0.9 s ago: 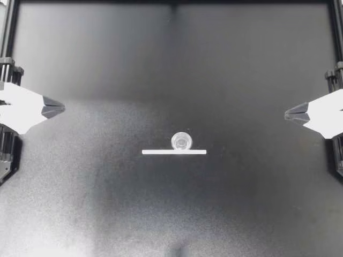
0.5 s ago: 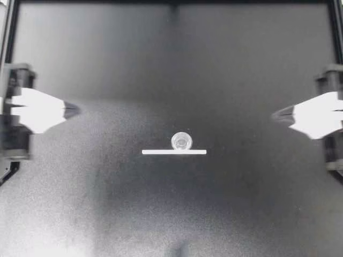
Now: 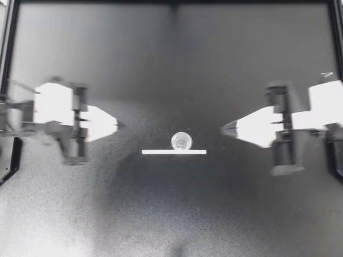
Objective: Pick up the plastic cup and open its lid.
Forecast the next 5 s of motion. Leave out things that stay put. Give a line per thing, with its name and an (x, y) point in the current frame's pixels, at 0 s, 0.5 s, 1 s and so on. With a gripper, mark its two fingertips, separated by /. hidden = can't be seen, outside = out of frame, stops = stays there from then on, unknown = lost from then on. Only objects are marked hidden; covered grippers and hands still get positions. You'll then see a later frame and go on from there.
translucent plastic cup: (182, 142) (182, 142) (182, 142) (182, 142) (179, 142) (177, 143) (176, 144) (177, 140) (176, 128) (174, 118) (173, 117)
clear round plastic lid: (182, 141) (182, 141) (182, 141) (182, 141) (184, 142) (183, 143) (182, 144) (182, 140) (180, 127) (177, 116) (175, 116)
robot's left gripper: (127, 129)/(127, 129) (148, 137)/(148, 138) (159, 130)/(160, 156) (173, 131)/(174, 157) (179, 133)/(180, 159) (181, 134)/(182, 160) (183, 137)/(184, 161) (183, 142)/(183, 157) (182, 119)/(183, 136) (181, 115)/(181, 131) (179, 115)/(179, 131)
robot's right gripper: (227, 129)/(227, 129) (196, 139)/(196, 139) (191, 136)/(191, 136) (187, 137)/(187, 137) (187, 140)/(187, 140) (191, 143)/(191, 143) (187, 143)/(187, 143) (191, 131)/(191, 131) (224, 113)/(224, 113) (207, 138)/(206, 110) (191, 126)/(191, 105)

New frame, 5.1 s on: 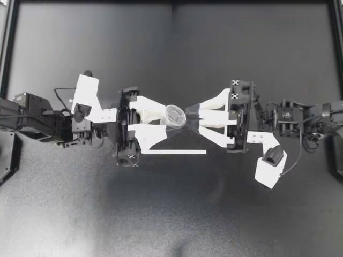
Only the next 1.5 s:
translucent plastic cup: (173, 117) (173, 118) (168, 121) (160, 122)
clear round plastic lid: (175, 116) (178, 109) (184, 115) (187, 121)
robot's left gripper: (179, 115)/(179, 131) (180, 115)/(180, 131) (178, 120)/(179, 137) (164, 117)/(164, 135)
robot's right gripper: (190, 126)/(189, 105) (190, 119)/(192, 97) (202, 120)/(207, 90) (200, 130)/(203, 100)

